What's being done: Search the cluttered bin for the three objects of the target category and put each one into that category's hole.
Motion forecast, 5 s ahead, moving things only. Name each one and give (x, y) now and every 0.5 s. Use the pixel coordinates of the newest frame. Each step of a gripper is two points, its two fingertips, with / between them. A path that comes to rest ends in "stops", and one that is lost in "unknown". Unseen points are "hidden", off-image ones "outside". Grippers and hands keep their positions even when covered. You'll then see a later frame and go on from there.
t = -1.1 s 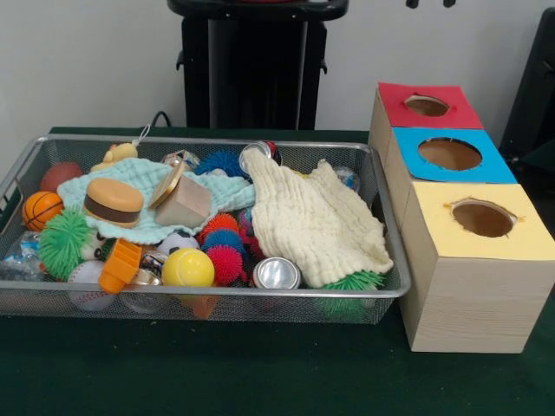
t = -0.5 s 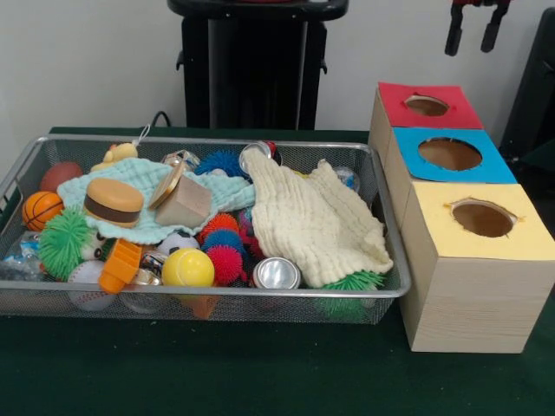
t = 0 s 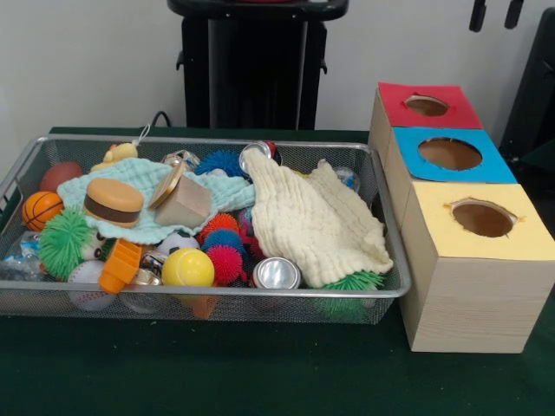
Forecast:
gripper: (502, 29)/(477, 32) outside outside outside outside (445, 38)/(421, 38) (446, 84)/(421, 84) (461, 121)/(433, 121) (503, 124)/(475, 125) outside/(532, 107) (553, 93)/(522, 96)

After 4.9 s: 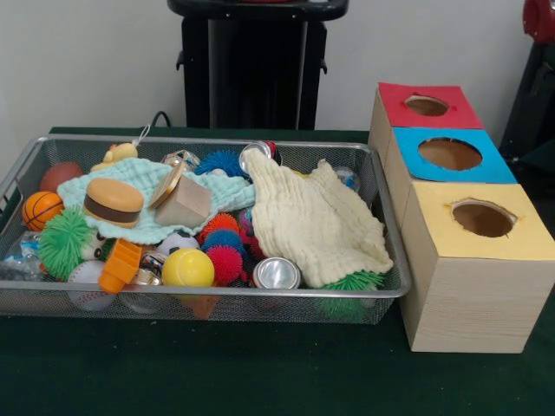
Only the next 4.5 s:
gripper: outside/(536, 98) (513, 99)/(479, 100) (481, 113)/(447, 114) (497, 106)/(465, 107) (509, 99)/(477, 100) (450, 108)/(417, 109) (363, 127)/(330, 125) (303, 142)/(271, 139) (245, 136)/(216, 133) (236, 121)/(208, 121)

